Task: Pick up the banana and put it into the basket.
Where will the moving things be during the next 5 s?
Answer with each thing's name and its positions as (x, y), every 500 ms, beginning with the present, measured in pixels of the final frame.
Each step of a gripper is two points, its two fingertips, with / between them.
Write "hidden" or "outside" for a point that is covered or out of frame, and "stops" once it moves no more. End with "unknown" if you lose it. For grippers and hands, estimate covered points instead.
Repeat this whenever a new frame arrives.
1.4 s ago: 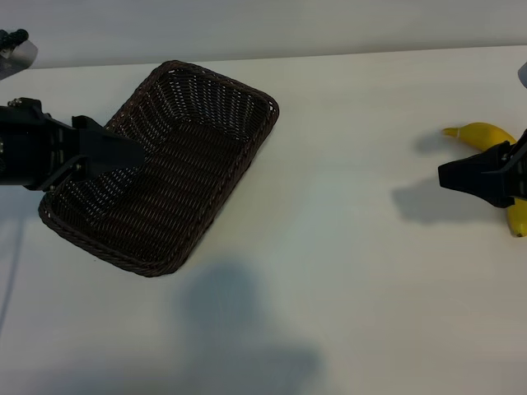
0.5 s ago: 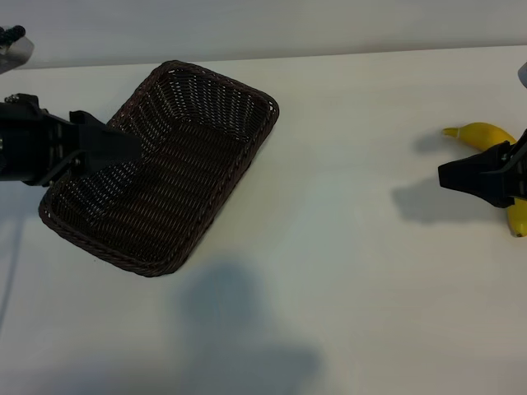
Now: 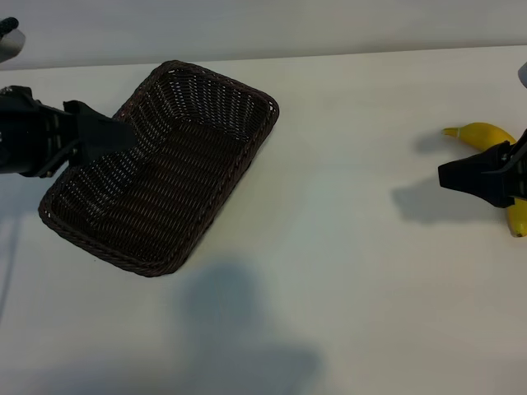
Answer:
dark brown wicker basket: (161, 168) (161, 168) (161, 168) (161, 168) (161, 168) (161, 168) (161, 168) (162, 167) (166, 164) (179, 158) (208, 146)
robot's left gripper: (98, 139)/(129, 133) (66, 198)/(97, 169) (58, 237)/(87, 198) (55, 257)/(85, 220) (45, 255)/(73, 218) (55, 257)/(81, 219) (91, 256)/(116, 222) (99, 252)/(115, 229) (103, 245)/(110, 235) (94, 233)/(102, 224) (97, 185)/(108, 179)

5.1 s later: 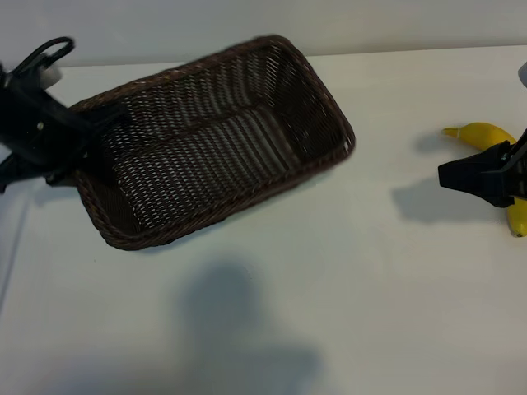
dark brown wicker basket: (213, 144) (241, 160) (268, 176) (290, 188) stops
robot's left gripper: (100, 182)/(111, 176) (123, 164)/(133, 161) (173, 181)/(183, 179) (193, 195)/(202, 193) (193, 193)/(208, 190) (186, 196)/(217, 189) (166, 187)/(199, 183) (124, 150)/(162, 150) (35, 143)/(78, 153) outside outside

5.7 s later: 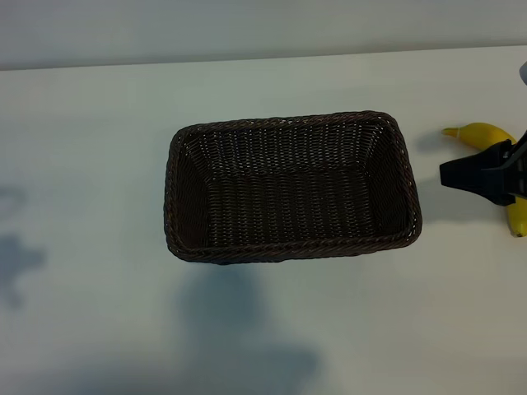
yellow banana: (504, 166) (504, 166) (504, 166) (504, 166) (504, 166) (504, 166) (504, 166) (503, 168) (502, 169) (508, 153) (509, 116)
robot's right gripper: (447, 175)/(471, 169) (447, 175)/(471, 169) (450, 170)/(475, 165) (458, 126)/(485, 124) (462, 87)/(488, 88) (507, 105)/outside (515, 149)/outside (501, 172)/outside (497, 184)/outside (505, 173)/outside (522, 130)/outside

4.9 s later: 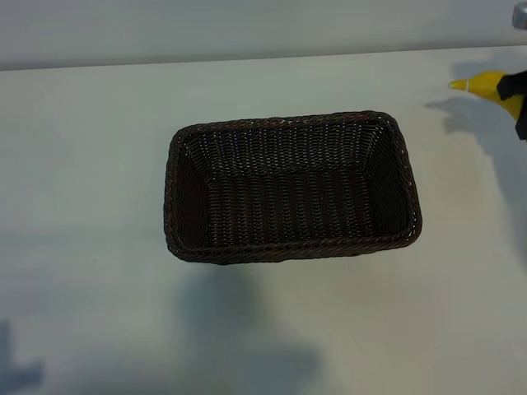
yellow banana: (522, 115) (466, 122) (367, 146) (295, 155) (285, 172) (286, 187) (286, 193) (290, 198) stops
robot's right gripper: (524, 133)/outside (467, 135)/(496, 130) (353, 170)/(377, 155) (302, 171)/(314, 145) (294, 177)/(305, 152) (294, 201)/(305, 178) (293, 207)/(309, 175) (292, 173)/(310, 141) (281, 133)/(302, 101) (371, 79)/(405, 62) (512, 46)/outside

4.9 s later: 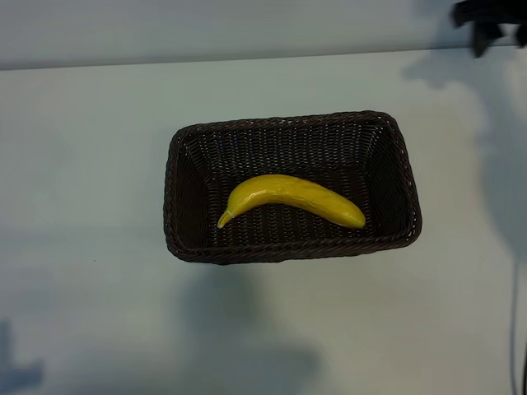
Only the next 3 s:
robot's right gripper: (478, 50)/(517, 42) outside outside outside outside outside outside

